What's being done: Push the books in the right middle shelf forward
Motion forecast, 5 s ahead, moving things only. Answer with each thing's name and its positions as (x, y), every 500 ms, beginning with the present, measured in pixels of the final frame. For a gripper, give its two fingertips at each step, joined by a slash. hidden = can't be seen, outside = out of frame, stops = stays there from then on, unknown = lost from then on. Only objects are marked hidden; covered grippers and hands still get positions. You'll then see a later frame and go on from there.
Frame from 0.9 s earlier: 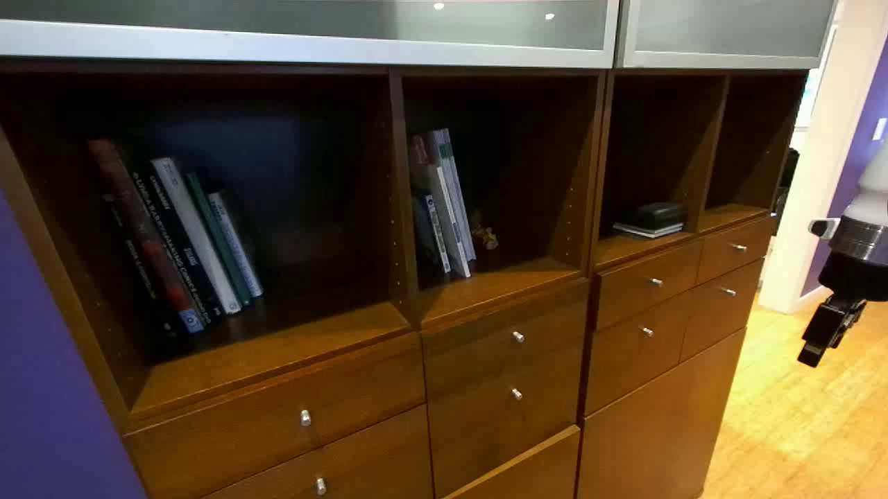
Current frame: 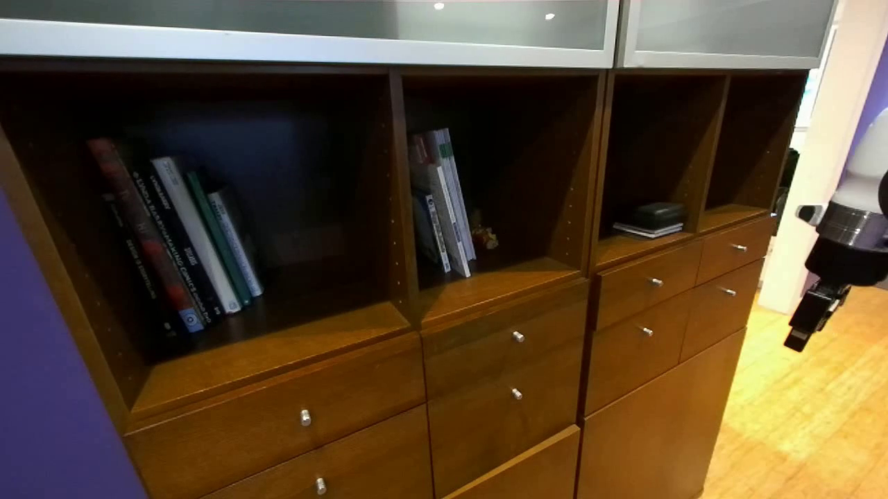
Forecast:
gripper: (815, 329)/(795, 348) (780, 264)/(760, 285) (769, 207)/(738, 222) (769, 203)/(736, 217) (757, 198)/(721, 207) (744, 203)/(713, 212) (710, 217)/(689, 223) (696, 230)/(689, 232) (687, 226)/(687, 226) (694, 231)/(693, 231) (682, 233)/(682, 233)

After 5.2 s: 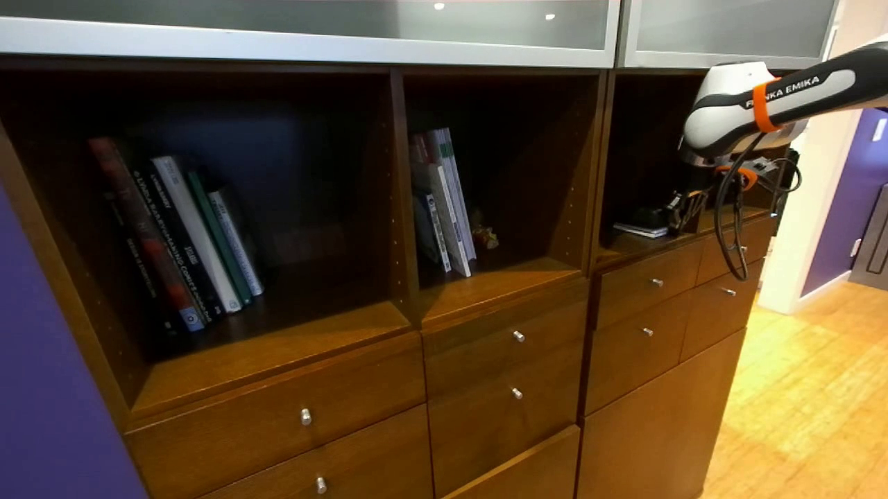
stack of dark books: (649, 220) (648, 220) (643, 219) (628, 216) (615, 213) (611, 213) stops
gripper: (676, 234)/(676, 235) (674, 234)/(673, 235) (670, 234)/(670, 234) (649, 230)/(649, 230) (637, 226)/(637, 227) (625, 223)/(625, 223) (622, 222)/(622, 223) (631, 225)/(631, 226) (661, 234)/(661, 234) (706, 193)/(701, 195) (763, 167)/(749, 174)

